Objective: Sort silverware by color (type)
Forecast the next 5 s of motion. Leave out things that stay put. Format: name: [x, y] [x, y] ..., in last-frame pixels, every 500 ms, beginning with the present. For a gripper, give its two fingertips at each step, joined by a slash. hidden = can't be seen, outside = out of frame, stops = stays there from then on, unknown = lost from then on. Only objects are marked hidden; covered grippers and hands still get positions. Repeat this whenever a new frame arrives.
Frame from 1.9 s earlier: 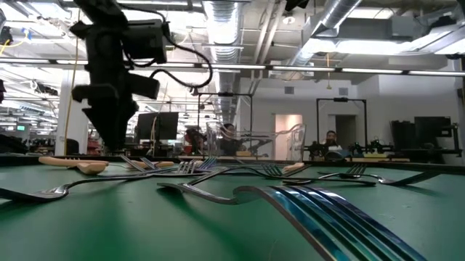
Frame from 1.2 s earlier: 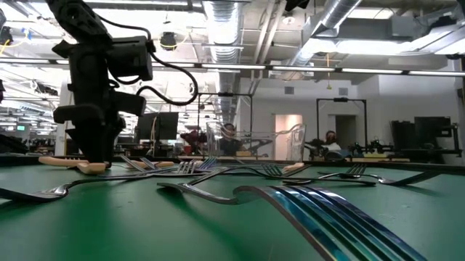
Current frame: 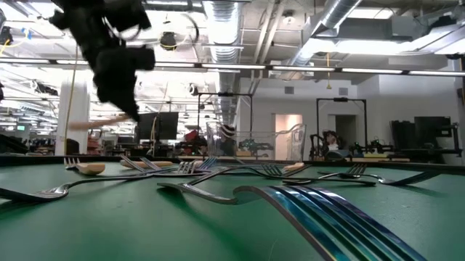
wooden-handled fork: [106, 122] [155, 12] hidden hidden [217, 4] [222, 4] stops
robot's left gripper: [142, 110]/[143, 109] outside outside outside outside outside outside outside outside outside outside

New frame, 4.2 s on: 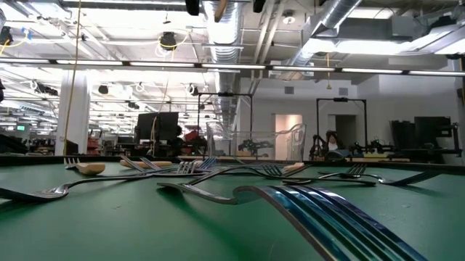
wooden-handled fork: [222, 5] [221, 5] [224, 8] [231, 17] [234, 21] [222, 7] hidden hidden hidden hidden hidden
robot's left gripper: outside outside outside [187, 22]/[193, 12] [162, 16]/[169, 6] [151, 10]/outside outside [129, 2]/outside [127, 8]/outside [125, 14]/[130, 1] [124, 15]/[130, 3]
robot's right gripper: outside outside outside [230, 0]/[230, 2] [225, 1]/[225, 4] outside outside outside outside outside outside

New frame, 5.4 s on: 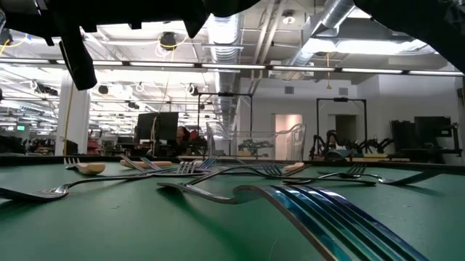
robot's left gripper: [124, 15]/[130, 3] [124, 15]/[130, 3] [124, 15]/[130, 3] [123, 16]/[129, 4] [123, 17]/[129, 4] [123, 17]/[129, 4] [125, 13]/outside [124, 17]/[127, 3] [120, 25]/[123, 11] stops
robot's right gripper: outside outside outside outside outside outside outside/[23, 27] [194, 25]/[200, 38] [281, 1]/[283, 14] [264, 37]/[278, 54] [200, 117]/[256, 144]

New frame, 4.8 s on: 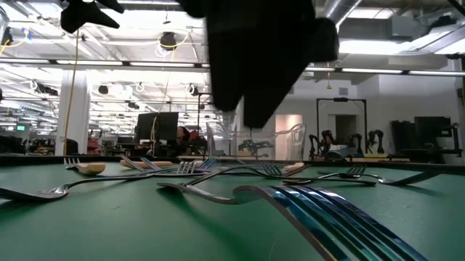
iridescent blue fork: [291, 204] [291, 204] [307, 202] [323, 200] [303, 175] [266, 124] [226, 76] [235, 94] [252, 112] [254, 126] [257, 139]
robot's left gripper: [118, 27]/[122, 14] [118, 28]/[122, 14] [118, 28]/[123, 14] [118, 29]/[123, 16] [117, 30]/[123, 18] [117, 31]/[123, 19] [117, 31]/[123, 20] [116, 33]/[123, 23] [111, 34]/[120, 26] stops
robot's right gripper: [222, 110]/[255, 130] [166, 112]/[238, 142] [191, 199]/[263, 202] [260, 235]/[288, 229] [270, 226]/[274, 226] [220, 115]/[222, 116] [225, 73]/[226, 73] [238, 100]/[238, 100] [258, 114]/[258, 114] [256, 128]/[256, 128] [262, 144]/[262, 144]

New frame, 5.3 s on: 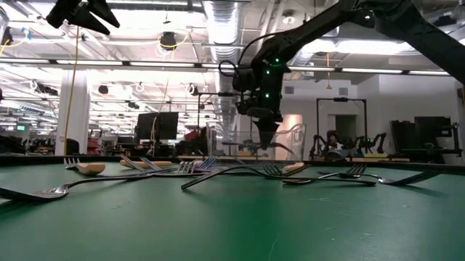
iridescent blue fork: [260, 146] [257, 151] [259, 158] stops
robot's left gripper: [110, 34]/[119, 28] [110, 34]/[119, 28] [110, 34]/[119, 28] [110, 34]/[119, 28] [111, 34]/[119, 28] [133, 33]/[139, 24] [148, 54]/[154, 45] [153, 46]/[158, 37] [158, 41]/[162, 32] stops
robot's right gripper: [263, 150]/[263, 150] [260, 155]/[261, 155] [262, 161]/[263, 161] [259, 161]/[261, 161] [252, 150]/[256, 150] [249, 93]/[252, 94] [290, 45]/[292, 50] [329, 25]/[334, 34] [351, 68]/[364, 74] [354, 123]/[370, 126] [354, 144]/[374, 147]

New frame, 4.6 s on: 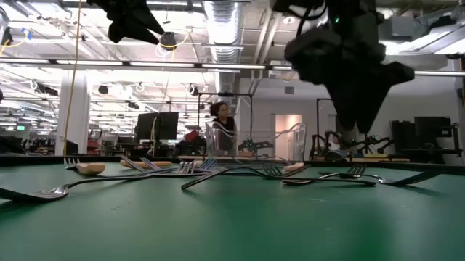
dark metal fork: [384, 178] [384, 178] [384, 178] [385, 178] [389, 177] [383, 173] [351, 151] [328, 105] [321, 62] hidden hidden
robot's left gripper: [158, 41]/[162, 32] [159, 45]/[164, 36] [161, 55]/[167, 47] [161, 55]/[167, 48] [161, 56]/[166, 49] [160, 58]/[166, 51] [159, 58]/[165, 52] [161, 56]/[167, 50] stops
robot's right gripper: [349, 133]/[366, 135] [360, 147]/[380, 151] [351, 171]/[367, 174] [367, 182]/[383, 183] [382, 183]/[388, 183] [381, 179]/[381, 179] [345, 153]/[346, 153] [322, 107]/[323, 107] [324, 46]/[324, 46] outside outside

